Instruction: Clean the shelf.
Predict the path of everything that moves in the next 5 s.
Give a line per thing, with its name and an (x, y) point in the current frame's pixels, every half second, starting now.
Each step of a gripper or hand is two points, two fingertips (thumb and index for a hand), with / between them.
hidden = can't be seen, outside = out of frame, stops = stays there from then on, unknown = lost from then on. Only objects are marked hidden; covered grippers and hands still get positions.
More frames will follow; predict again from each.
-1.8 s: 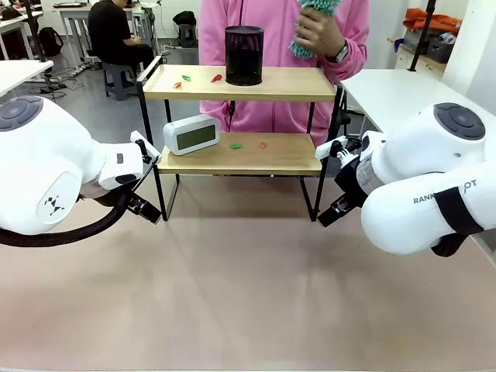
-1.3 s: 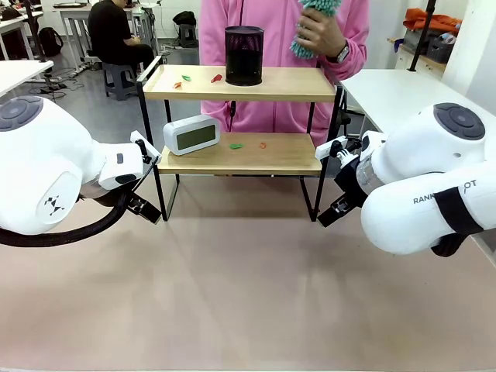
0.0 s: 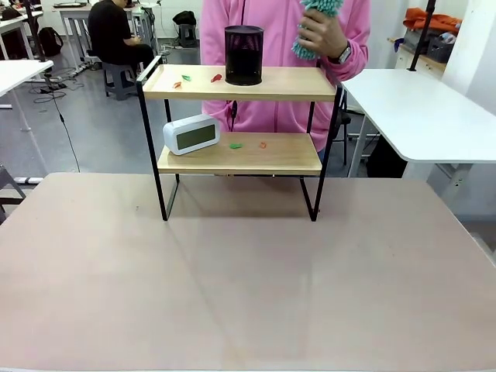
teal microfiber duster: (318, 24) (353, 31) (401, 52) (406, 95) (409, 103) (408, 106) (408, 107) (405, 108) stops
hand on the right: (319, 13)/(304, 12) (339, 35)/(321, 39) (366, 70)/(344, 80) (371, 97)/(349, 107) (372, 101)/(350, 109) (371, 102)/(350, 111) (370, 103)/(350, 111) (369, 104)/(348, 112) (367, 106)/(347, 113) (368, 100)/(346, 115) (365, 108)/(343, 128)
robot's left gripper: (7, 152)/(2, 166) outside outside stops
robot's right gripper: outside outside outside outside outside (494, 139)/outside (445, 140)/(444, 92) (427, 139)/(426, 91) (418, 120)/(418, 109) stops

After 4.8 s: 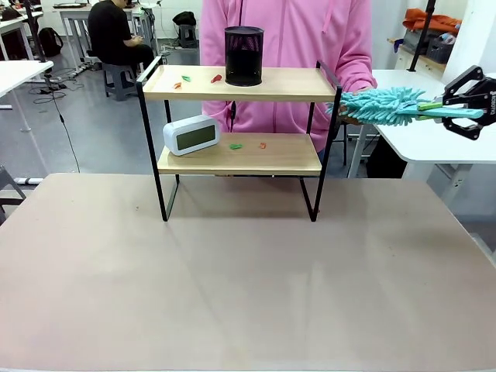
teal microfiber duster: (401, 109) (405, 113) (437, 140) (457, 158) (455, 162) (454, 167) (454, 167) (449, 163) (445, 159) (436, 165) (421, 186)
white digital clock: (191, 135) (191, 135) (191, 135) (191, 135) (191, 135) (191, 135) (194, 122) (210, 83) (227, 44) (240, 19) (248, 15)
hand on the left: outside outside outside outside outside (236, 115)/(169, 112) (209, 111)/(178, 108) (224, 81)/(196, 81) (239, 51)/(213, 54) (250, 33)/(226, 37) (256, 33)/(232, 34)
hand on the right: (370, 90)/(346, 116) (359, 136)/(340, 146) outside outside outside outside outside outside outside outside outside
robot's right gripper: (418, 116)/(418, 110) (422, 122)/(421, 116) outside outside outside outside outside outside outside outside outside

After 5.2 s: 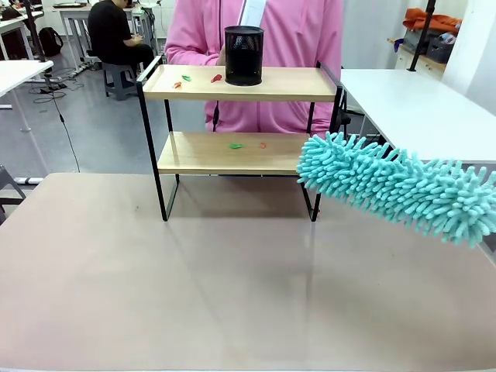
teal microfiber duster: (415, 194) (387, 177) (365, 169) (347, 166) (328, 162) (309, 161) (288, 162) (272, 162) (253, 168) (240, 186) (246, 207)
white digital clock: (251, 14) (273, 17) (282, 18) (284, 19) (286, 20) (287, 20) (287, 21) (289, 20) (291, 19) (293, 19) (295, 20)
green paper scrap: (236, 146) (236, 146) (236, 146) (236, 146) (236, 146) (234, 146) (232, 146) (226, 148) (201, 157) (183, 189) (182, 228)
orange paper scrap: (263, 145) (263, 145) (263, 145) (263, 145) (263, 145) (255, 144) (243, 144) (230, 143) (199, 151) (171, 184) (162, 226)
hand on the left: (258, 33)/(235, 33) (279, 29)/(259, 25) (288, 28)/(270, 22) (290, 29)/(272, 23) (292, 30)/(274, 23) (292, 30)/(274, 23) (292, 31)/(274, 24) (294, 31)/(277, 23) (296, 30)/(279, 21) stops
robot's right gripper: outside (464, 208)/(463, 210) (394, 196)/(390, 197) (391, 184)/(387, 185) (350, 184)/(345, 184) (327, 196)/(322, 196) (306, 193)/(301, 193) (288, 191)/(284, 191) (280, 193)/(275, 194) (270, 208)/(267, 209) (303, 222)/(303, 224)

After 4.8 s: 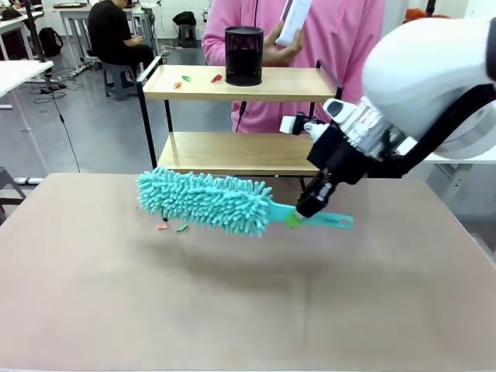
teal microfiber duster: (239, 207) (257, 206) (395, 136) (461, 153) (459, 149) (457, 148) (457, 148) (457, 148) (457, 148) (455, 113) (426, 37)
white digital clock: (295, 19) (295, 22) (286, 21) (280, 21) (270, 34) (187, 122) (185, 134) stops
black mesh pen holder: (244, 56) (244, 56) (244, 56) (244, 56) (244, 56) (244, 56) (244, 56) (244, 56) (260, 16) (252, 8) (246, 10)
hand on the left: (299, 29)/(282, 22) (299, 32)/(282, 24) (291, 32)/(274, 24) (284, 31)/(267, 24) (270, 50)/(254, 37) (203, 111)/(175, 105) (204, 119)/(170, 128) (208, 5)/(195, 40) (273, 6)/(248, 2) (266, 3)/(255, 1) (260, 4)/(246, 0)
robot's right gripper: (289, 223)/(288, 225) (313, 222)/(312, 224) (460, 185)/(463, 184) outside outside outside outside outside outside outside (461, 82)/(460, 78)

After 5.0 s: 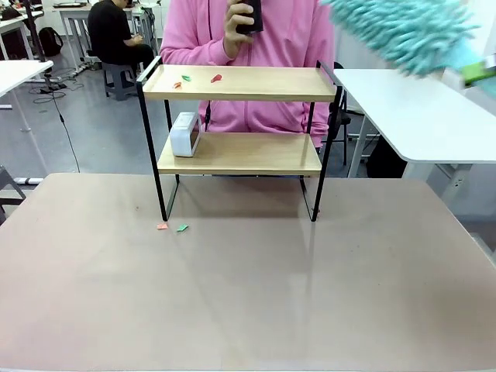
teal microfiber duster: (426, 37) (425, 44) (367, 45) (327, 66) (298, 74) (251, 67) (254, 74) (301, 66) (360, 55) (419, 43) (433, 83)
black mesh pen holder: (246, 10) (243, 9) (246, 7) (268, 8) (275, 8) (281, 9) (283, 9) stops
red paper scrap: (216, 78) (216, 78) (216, 78) (216, 78) (216, 78) (197, 79) hidden hidden hidden (205, 253) (205, 253)
green paper scrap: (186, 77) (186, 77) (186, 77) (186, 77) (186, 77) (186, 77) (171, 94) (183, 142) (202, 199) (221, 256) (221, 256)
orange paper scrap: (177, 85) (177, 85) (177, 85) (177, 85) (177, 85) (177, 85) hidden hidden hidden (216, 246) (216, 246)
hand on the left: (260, 4)/(246, 0) (257, 3)/(248, 4) (260, 2)/(250, 2) (282, 2)/(274, 1) (289, 2)/(279, 2) (295, 3)/(285, 5) (297, 4)/(286, 1) stops
robot's right gripper: (461, 82)/(460, 78) (460, 88)/(460, 84) (395, 75)/(391, 73) (354, 89)/(349, 88) (323, 95)/(319, 95) (282, 86)/(277, 86) (292, 89)/(289, 90) (345, 97)/(345, 96) (373, 108)/(374, 106) (489, 90)/(493, 85) (492, 177)/(493, 172)

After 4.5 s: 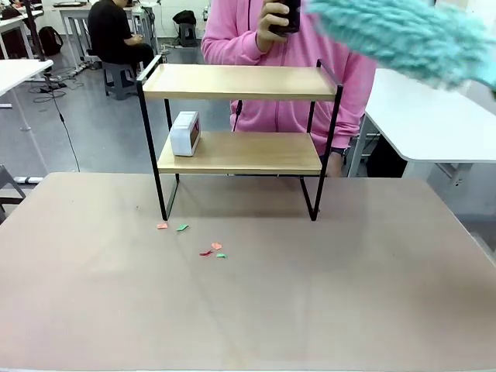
teal microfiber duster: (419, 43) (433, 83) (448, 123) (453, 139) (453, 139) (453, 139) (449, 64) (413, 95) (386, 203) (361, 233) (345, 234)
black mesh pen holder: (284, 10) (284, 10) (284, 10) (270, 20) (234, 45) (227, 51) stops
hand on the left: (298, 4)/(285, 0) (298, 4)/(286, 0) (298, 4)/(286, 0) (285, 14)/(265, 8) (255, 40)/(215, 27) (248, 42)/(214, 19) outside outside outside outside outside
robot's left gripper: outside outside outside outside outside outside outside (74, 134)/(100, 162) (97, 151)/(119, 178) (164, 161)/(180, 189) (221, 221)/(232, 243)
robot's right gripper: (489, 90)/(493, 85) (492, 177)/(493, 172) (494, 177)/outside (494, 177)/outside (494, 177)/outside (494, 177)/outside outside outside outside outside (435, 244)/(441, 243)

